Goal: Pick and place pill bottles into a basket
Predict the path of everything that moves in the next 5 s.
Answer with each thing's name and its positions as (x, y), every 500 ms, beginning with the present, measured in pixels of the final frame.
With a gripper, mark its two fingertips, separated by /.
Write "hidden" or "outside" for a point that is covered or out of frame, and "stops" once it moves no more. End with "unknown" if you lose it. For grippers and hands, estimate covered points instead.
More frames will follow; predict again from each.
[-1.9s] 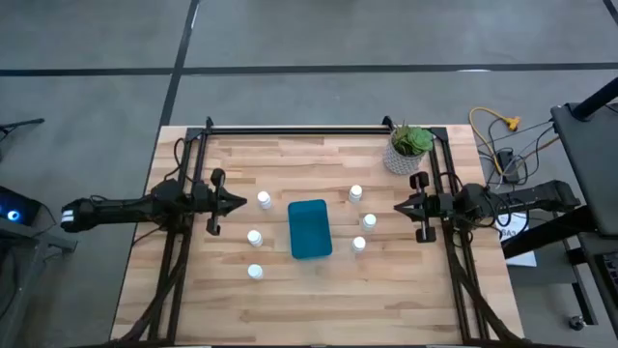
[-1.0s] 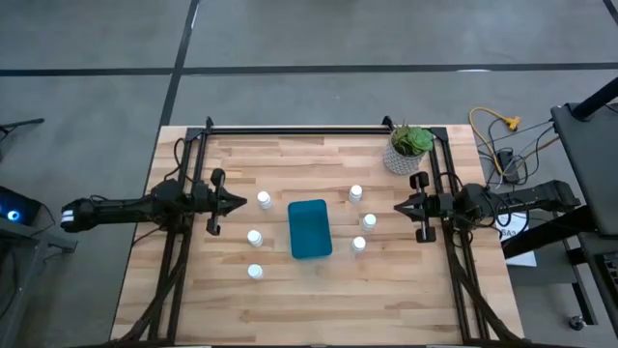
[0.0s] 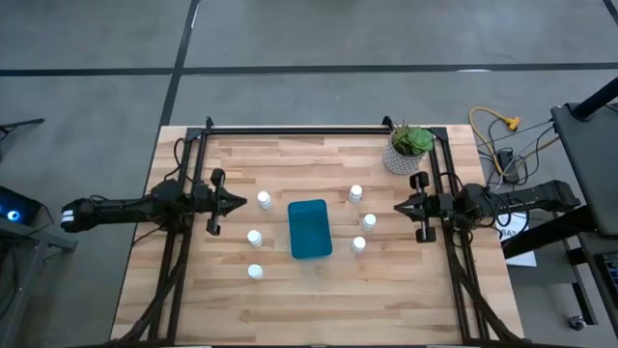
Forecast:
robot's left gripper: (249, 203)/(249, 203) (249, 203)/(249, 203) (249, 203)/(249, 203) (249, 202)/(249, 202) (248, 201)/(248, 201) (247, 191)/(247, 191) (226, 176)/(226, 176) (218, 184)/(218, 184) (240, 210)/(240, 210) (259, 206)/(259, 206) (267, 176)/(267, 176)
robot's right gripper: (394, 207)/(394, 207) (394, 207)/(394, 207) (394, 207)/(394, 207) (394, 207)/(394, 207) (395, 206)/(395, 206) (394, 199)/(394, 199) (414, 182)/(414, 182) (443, 198)/(443, 198) (420, 231)/(420, 231) (383, 213)/(383, 213) (378, 200)/(378, 200)

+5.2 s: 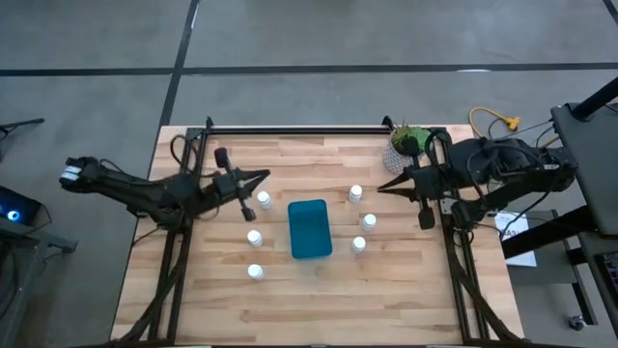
robot's right gripper: (378, 191)/(378, 191) (374, 195)/(374, 195) (365, 209)/(365, 209) (364, 225)/(359, 217) (367, 236)/(358, 223) (367, 245)/(357, 232) (364, 248)/(355, 236) (362, 251)/(353, 239) (361, 252)/(352, 241) (360, 251)/(354, 243) (356, 249)/(350, 242)

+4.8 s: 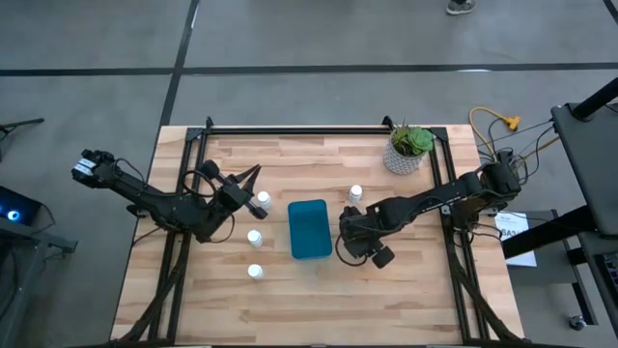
robot's right gripper: (359, 250)/(353, 243) (352, 244)/(346, 237) (340, 223)/(334, 215) (326, 213)/(321, 205) (318, 217)/(312, 210) (316, 217)/(311, 210) (319, 217)/(313, 209) (320, 216)/(313, 206) (320, 214)/(312, 203) (326, 212)/(319, 201) (334, 207)/(327, 194)

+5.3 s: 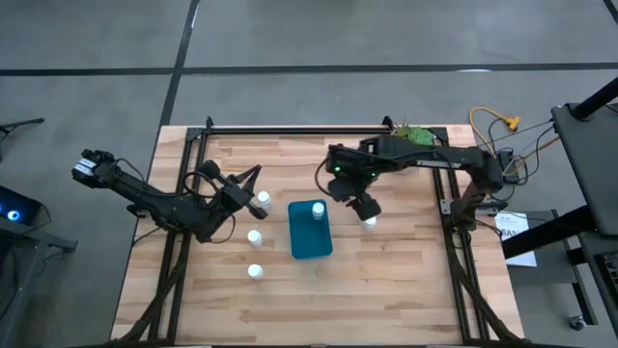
robot's left gripper: (260, 165)/(260, 165) (260, 166)/(260, 166) (260, 165)/(260, 165) (260, 165)/(260, 166) (260, 166)/(260, 166) (260, 166)/(260, 166) (260, 166)/(260, 166) (260, 166)/(260, 166) (260, 166)/(260, 166) (260, 166)/(260, 166) (270, 176)/(270, 176)
robot's right gripper: (347, 206)/(339, 193) (365, 211)/(358, 199) (370, 220)/(363, 208) (371, 227)/(364, 215) (370, 229)/(363, 217) (370, 230)/(364, 218) (367, 229)/(362, 217) (357, 227)/(361, 215) (358, 228)/(364, 216) (358, 227)/(361, 219) (356, 230)/(357, 221)

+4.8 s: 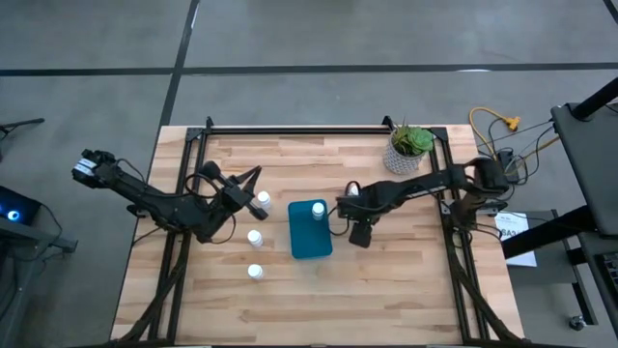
white pill bottle: hidden (347, 215) (337, 207) (338, 208) (338, 209) (341, 214) (338, 219) (330, 223) (327, 224) stops
robot's left gripper: (260, 167)/(260, 167) (282, 195)/(282, 195) (282, 195)/(282, 195) (281, 192)/(284, 201) (287, 195)/(293, 211) (310, 205)/(314, 221) (316, 209)/(318, 225) (316, 215)/(317, 231) (318, 215)/(319, 231) (324, 216)/(325, 232) (325, 216)/(325, 229)
robot's right gripper: (358, 229)/(360, 221) (348, 222)/(348, 213) (333, 213)/(333, 203) (334, 214)/(334, 204) (335, 215)/(335, 205) (340, 222)/(339, 212) (339, 224)/(337, 214) (329, 228)/(327, 218) (324, 232)/(322, 222) stops

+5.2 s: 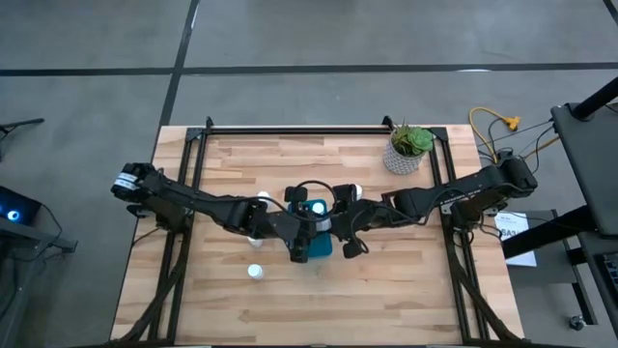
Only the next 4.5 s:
white pill bottle: (325, 224) (325, 224) (323, 222) (317, 218) (308, 212) (302, 213) stops
robot's left gripper: (325, 216)/(325, 227) (325, 216)/(325, 227) (322, 216)/(322, 227) (314, 213)/(315, 224) (306, 205)/(308, 215) (300, 206)/(302, 215) stops
robot's right gripper: (322, 229)/(320, 219) (322, 228)/(320, 218) (323, 229)/(321, 215) (336, 225)/(334, 210) stops

